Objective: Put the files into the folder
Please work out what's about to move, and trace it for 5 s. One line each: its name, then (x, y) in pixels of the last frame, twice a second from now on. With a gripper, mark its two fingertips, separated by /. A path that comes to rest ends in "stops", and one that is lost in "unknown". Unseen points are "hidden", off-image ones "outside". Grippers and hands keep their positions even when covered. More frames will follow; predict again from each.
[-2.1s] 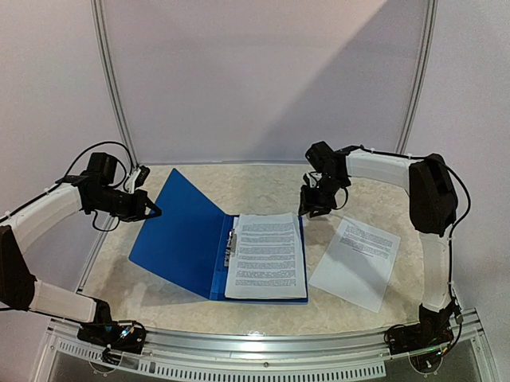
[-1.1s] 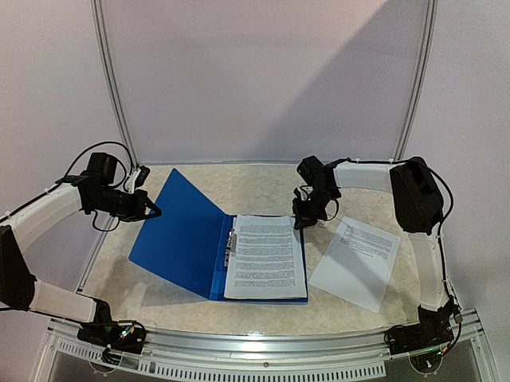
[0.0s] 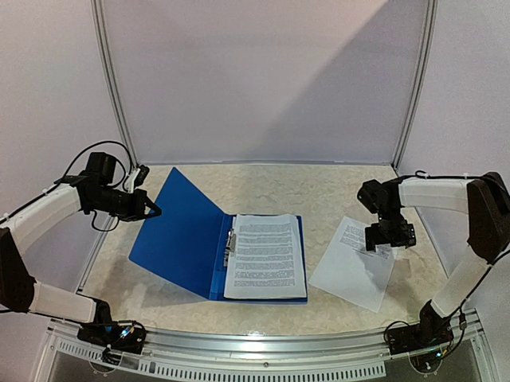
white sheet with short text: (356, 263) (351, 259) (350, 248) (335, 216) (291, 234) (273, 245) (264, 250) stops
robot's right gripper: (375, 249)/(406, 245) (371, 251)/(387, 256) (371, 247)/(372, 247) (360, 192)/(360, 193) (309, 215)/(309, 215) (289, 230)/(289, 230) (281, 233)/(281, 233) (279, 234)/(279, 235) stops

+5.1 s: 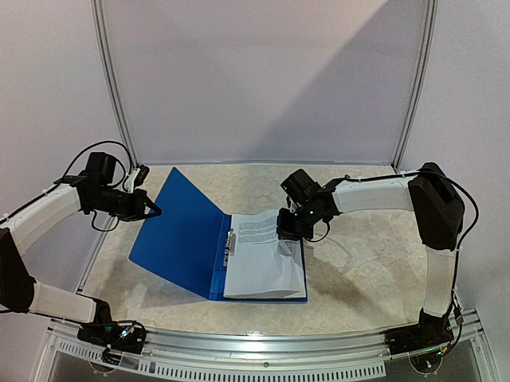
robot's right gripper: (279, 237)/(279, 237) (279, 236)/(280, 236) (277, 236)/(277, 236) (275, 235)/(290, 239) (281, 219)/(295, 220) (285, 233)/(285, 233) (286, 241)/(287, 241) (291, 232)/(292, 232) (295, 244)/(295, 244) (294, 222)/(296, 221) (299, 229)/(299, 229)

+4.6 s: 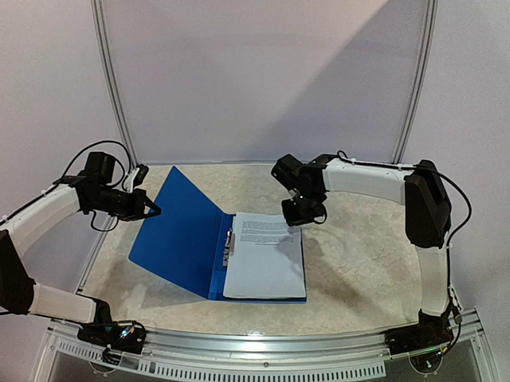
robot's right gripper: (298, 222)/(300, 221) (296, 234)/(296, 234) (288, 237)/(289, 237) (281, 222)/(286, 221) (224, 211)/(239, 210) (212, 224)/(229, 224) (213, 229)/(230, 229) (214, 229)/(230, 229) (221, 226)/(235, 224) (222, 231)/(233, 229) (220, 231)/(234, 229)

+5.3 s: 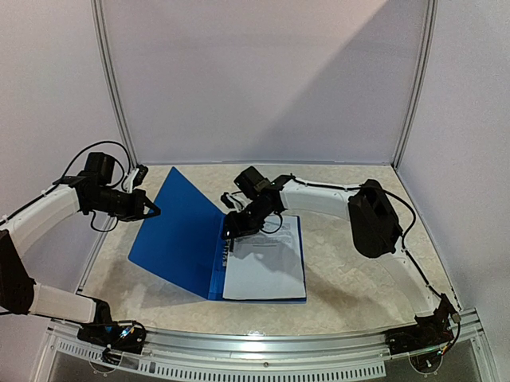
robot's right gripper: (222, 238)/(234, 236) (221, 241)/(233, 237) (221, 244)/(233, 239) (221, 249)/(235, 240) (221, 244)/(235, 234) (216, 235)/(222, 232) (217, 247)/(224, 241) (215, 245)/(221, 229) (221, 243)/(221, 233) (222, 244)/(222, 242) (223, 250)/(222, 250)

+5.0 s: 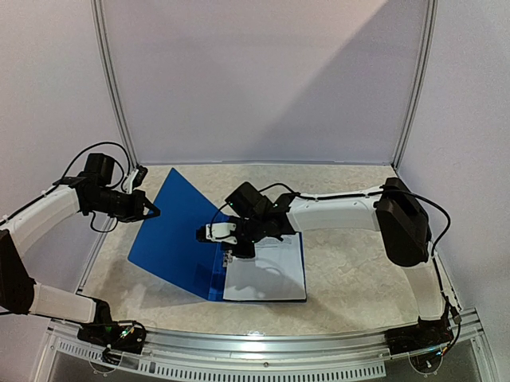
robot's right gripper: (223, 250)/(222, 250) (223, 257)/(223, 256) (224, 260)/(224, 260) (225, 264)/(225, 264) (226, 268)/(226, 267) (227, 271)/(227, 270) (225, 269)/(225, 269) (224, 269)/(223, 267) (224, 268)/(224, 266) (224, 270)/(223, 264) (227, 271)/(226, 264)

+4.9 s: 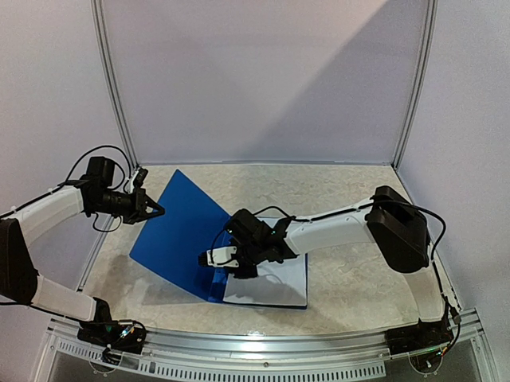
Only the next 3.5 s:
blue folder: (218, 247) (220, 249) (220, 250) (220, 251) (222, 250) (250, 255) (253, 263) (253, 265)
robot's left gripper: (164, 212)/(164, 211) (164, 214)/(164, 214) (164, 215)/(164, 214) (162, 216)/(166, 213) (169, 218)/(175, 213) (237, 209)/(246, 212) (267, 222)/(279, 229) (222, 202)/(239, 206)
robot's right gripper: (226, 271)/(225, 264) (232, 272)/(231, 265) (233, 267)/(233, 259) (300, 218)/(309, 215) (320, 248)/(325, 248) (291, 242)/(295, 242) (305, 227)/(311, 227) (325, 205)/(338, 205)

